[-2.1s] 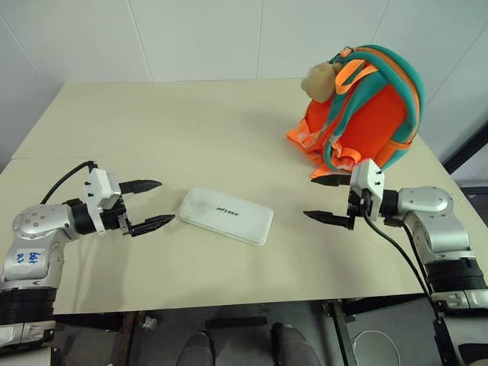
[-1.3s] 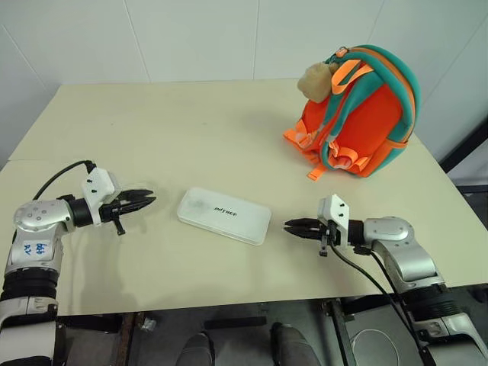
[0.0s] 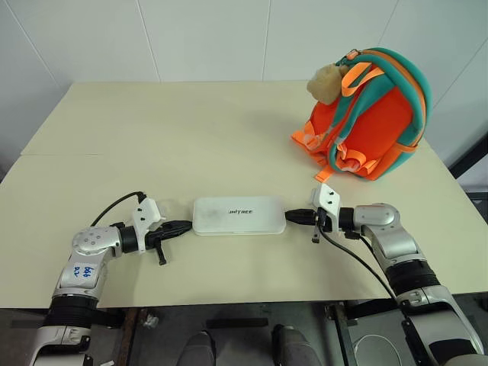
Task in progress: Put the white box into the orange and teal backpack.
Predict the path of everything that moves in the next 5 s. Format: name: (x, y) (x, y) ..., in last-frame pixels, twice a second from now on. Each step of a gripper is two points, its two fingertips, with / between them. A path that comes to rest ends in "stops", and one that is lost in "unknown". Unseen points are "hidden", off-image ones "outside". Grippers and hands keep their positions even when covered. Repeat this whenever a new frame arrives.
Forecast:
white box: (239, 216) (240, 216) (240, 216) (240, 216) (233, 216) (230, 217) (236, 218) (216, 204) (210, 203) (198, 198) (179, 188)
orange and teal backpack: (369, 114) (368, 114) (366, 114) (369, 114) (369, 114) (369, 114) (367, 114) (358, 112) (355, 111) (341, 110) (318, 118)
beige plush zipper keychain: (326, 84) (324, 84) (323, 83) (326, 84) (326, 84) (326, 84) (323, 83) (315, 81) (311, 81) (295, 84) (270, 103)
left gripper: (192, 223)/(192, 226) (184, 222)/(189, 228) (169, 218)/(183, 227) (192, 212)/(198, 208) (201, 219)/(208, 211) (207, 220)/(214, 212) (211, 226)/(217, 221) (196, 217)/(200, 211) (190, 217)/(195, 211) (182, 214)/(186, 207) (165, 208)/(168, 200)
right gripper: (284, 213)/(284, 217) (290, 207)/(288, 218) (297, 197)/(291, 222) (287, 206)/(281, 230) (276, 205)/(270, 231) (273, 206)/(268, 232) (299, 193)/(287, 219) (351, 131)/(326, 149) (329, 108)/(304, 123) (305, 115)/(289, 119) (280, 137)/(271, 133)

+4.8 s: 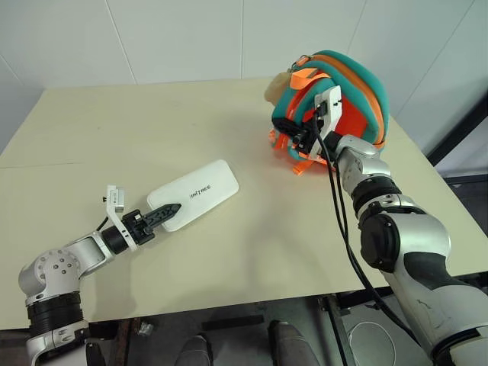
white box: (193, 195) (157, 178) (146, 170) (154, 161) (182, 165) (216, 153) hidden hidden hidden hidden hidden
orange and teal backpack: (331, 111) (300, 127) (293, 149) (287, 163) (289, 165) stops
beige plush zipper keychain: (282, 89) (252, 124) (250, 153) (248, 172) (250, 176) (248, 171) (241, 170) (237, 173) (240, 174) (246, 176) (248, 175)
left gripper: (178, 212)/(181, 205) (146, 201)/(148, 193) (132, 198)/(134, 190) (133, 193)/(137, 186) (151, 185)/(159, 188) (186, 152)/(190, 167) (236, 143)/(239, 160) (223, 144)/(228, 167) (203, 155)/(209, 186) (231, 156)/(238, 193) (242, 162)/(248, 184)
right gripper: (281, 124)/(272, 120) (278, 157)/(270, 154) (287, 183)/(280, 181) (290, 198)/(284, 197) (289, 203)/(283, 202) (290, 204)/(284, 204) (283, 206)/(277, 206) stops

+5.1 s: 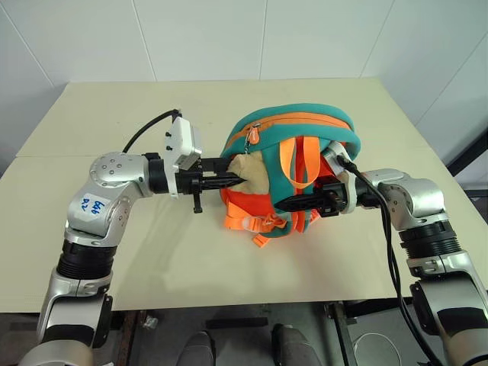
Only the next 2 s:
orange and teal backpack: (289, 168) (276, 164) (284, 169) (284, 165) (284, 162)
beige plush zipper keychain: (248, 175) (178, 146) (211, 195) (206, 194) (201, 188)
left gripper: (242, 164)/(247, 180) (170, 137)/(175, 151) (206, 187)/(210, 197) (190, 194)/(199, 217) (177, 197)/(190, 227)
right gripper: (281, 206)/(274, 205) (281, 206)/(274, 205) (282, 211)/(275, 210) (306, 200)/(301, 218) (330, 194)/(324, 221)

